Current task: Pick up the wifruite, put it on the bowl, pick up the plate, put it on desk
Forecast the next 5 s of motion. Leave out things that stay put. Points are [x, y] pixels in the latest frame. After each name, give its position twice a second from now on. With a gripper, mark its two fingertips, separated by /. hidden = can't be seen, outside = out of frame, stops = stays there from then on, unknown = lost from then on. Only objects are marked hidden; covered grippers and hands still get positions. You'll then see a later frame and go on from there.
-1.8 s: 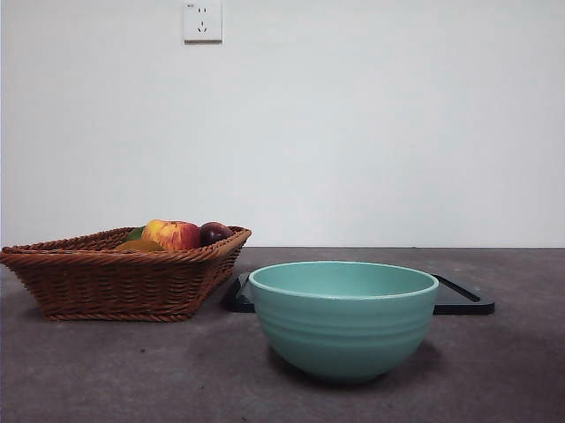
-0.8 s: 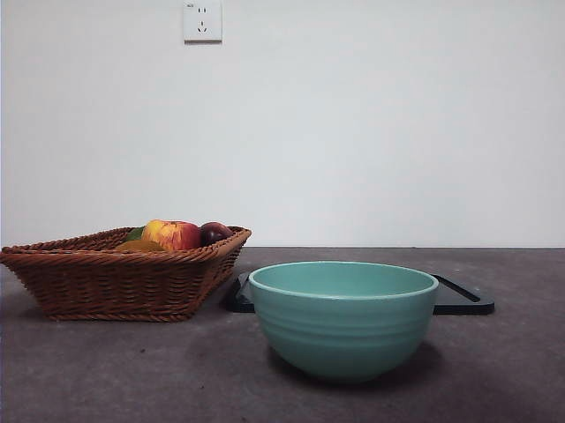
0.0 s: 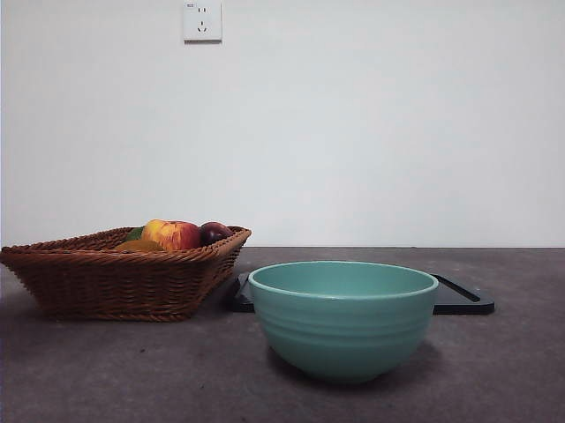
brown kiwi fruit: [139, 262] [139, 262] [139, 262] [139, 262] [139, 262] [139, 262] [139, 262] [159, 190] [240, 165] [316, 245] [343, 308]
left gripper: outside outside outside outside [87, 178]/[163, 164] [107, 261]/[177, 255] [117, 270]/[175, 266] [141, 191]/[191, 188] [224, 165]/[279, 158] [302, 249]/[361, 246] [326, 308]/[384, 306]

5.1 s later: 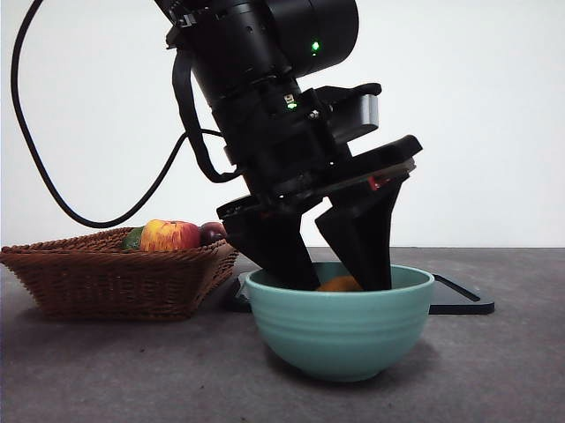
brown kiwi fruit: [347, 313] [351, 315] [351, 315] [351, 315] [351, 315] [351, 315] [351, 315] [353, 315] [340, 266] [349, 208] [351, 249]
teal bowl: [340, 319] [342, 319] [342, 319] [342, 319] [342, 319] [342, 319] [342, 319] [344, 319] [330, 269] [337, 210] [342, 250]
left gripper: [328, 311]/[387, 308] [327, 230]/[395, 217] [199, 42]/[254, 2] [109, 82]/[154, 12] [56, 104]/[95, 17] stops
right gripper: outside outside outside outside outside [440, 170]/[493, 210] [407, 235]/[449, 253] [389, 284]/[407, 286] [373, 245]/[382, 246] [375, 193]/[382, 195] [376, 235]/[383, 237]

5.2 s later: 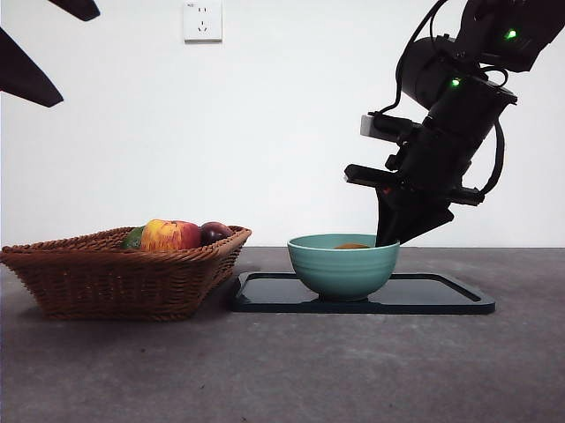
left gripper: [58, 104]/[95, 17] [58, 104]/[95, 17] [58, 104]/[95, 17] [58, 104]/[95, 17] [60, 103]/[97, 16] [96, 89]/[133, 11] [221, 77]/[263, 30] [300, 156]/[339, 135] [329, 224]/[368, 218] [332, 241]/[370, 241] [341, 260]/[375, 259]
right gripper: [377, 250]/[384, 252] [385, 127]/[415, 134] [485, 15]/[517, 39] [536, 49]/[560, 85] [541, 58]/[563, 93] stops

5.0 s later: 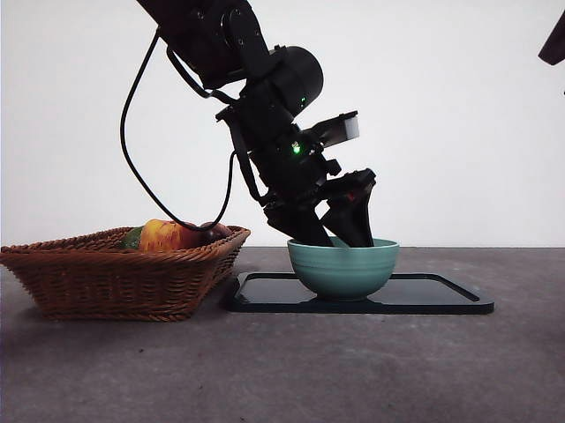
brown kiwi fruit: hidden hidden [345, 131] hidden [126, 104] [119, 223] [129, 268] stops
left gripper: [341, 260]/[375, 259] [345, 263]/[368, 261] [332, 125]/[363, 118] outside [103, 90]/[152, 87] [99, 216]/[146, 211] [108, 262]/[158, 261] [101, 186]/[158, 169] [110, 75]/[156, 12] [84, 78]/[125, 9] [80, 78]/[121, 9]
right gripper: [543, 60]/[563, 93] [543, 60]/[563, 93] [543, 60]/[563, 93] [543, 60]/[563, 93] [543, 60]/[563, 93] [543, 60]/[563, 93] [543, 60]/[563, 93] [540, 58]/[562, 92] [540, 58]/[562, 92] [540, 57]/[562, 92] [491, 29]/[530, 67]

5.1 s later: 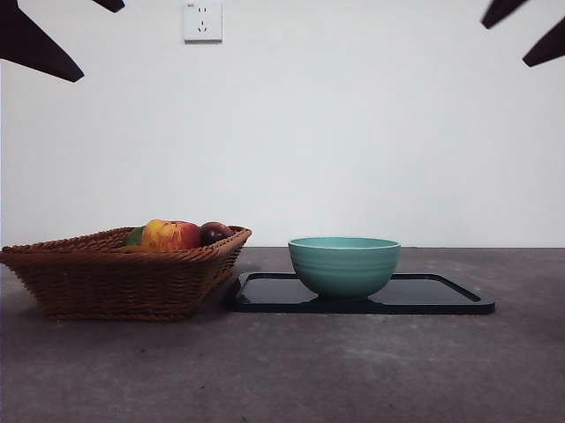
teal bowl: [343, 267] [343, 267] [343, 267] [344, 256] [352, 171] [387, 84] [377, 243] [362, 309] [356, 321] stops
left gripper: [80, 78]/[121, 9] [80, 78]/[121, 9] [80, 78]/[121, 9] [80, 79]/[120, 9] [76, 82]/[116, 12] [76, 82]/[116, 12] [76, 82]/[116, 12] [73, 84]/[112, 14] stops
right gripper: [484, 25]/[525, 63] [401, 104]/[445, 126] [374, 207]/[409, 218] [376, 243]/[395, 246] [392, 160]/[401, 162] [433, 68]/[448, 74] [421, 216]/[433, 219] [407, 280]/[419, 282] [424, 182]/[448, 196] [453, 34]/[492, 63] [491, 0]/[529, 35]

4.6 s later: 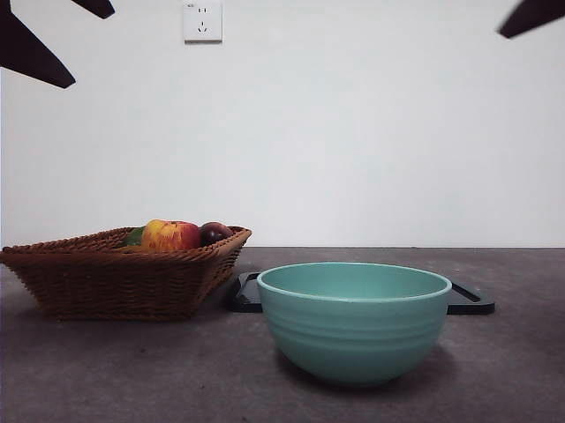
left gripper: [72, 85]/[111, 15] [72, 85]/[111, 15] [85, 58]/[93, 47] [86, 56]/[93, 48] outside outside outside outside outside outside outside
right gripper: [459, 0]/[502, 34] [501, 0]/[537, 36] [515, 3]/[524, 12] [516, 4]/[524, 11] [516, 4]/[524, 11] [516, 4]/[524, 11] [516, 4]/[524, 11] [513, 2]/[520, 9] [509, 0]/[516, 7] outside outside

